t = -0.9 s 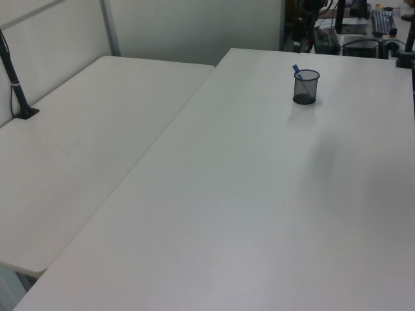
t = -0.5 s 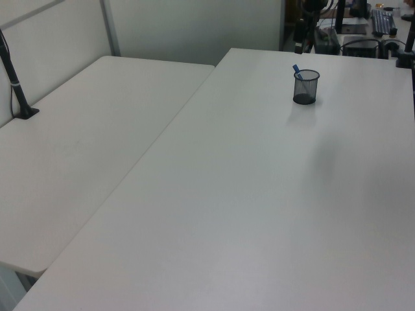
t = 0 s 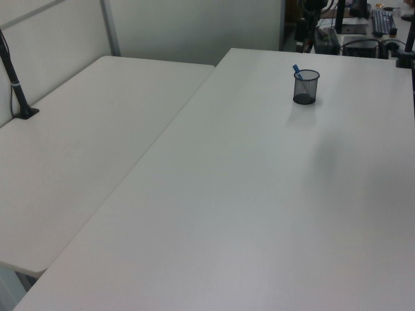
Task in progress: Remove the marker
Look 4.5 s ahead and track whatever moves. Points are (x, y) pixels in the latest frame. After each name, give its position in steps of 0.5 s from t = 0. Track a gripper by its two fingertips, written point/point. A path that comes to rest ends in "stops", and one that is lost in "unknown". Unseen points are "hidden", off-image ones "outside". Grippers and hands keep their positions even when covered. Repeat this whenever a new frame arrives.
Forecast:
blue and white marker: (303, 82) (303, 82) (303, 82) (303, 82) (303, 82) (306, 63) (316, 41) (306, 97) (297, 128) (297, 130)
gripper: (308, 38)/(299, 52) (317, 29)/(312, 43) (312, 40)/(304, 54) (302, 56)/(292, 68) (293, 66)/(291, 68) (293, 55)/(290, 57) (305, 21)/(302, 22) (287, 84)/(286, 86) (277, 118)/(275, 120) (276, 114)/(269, 125)

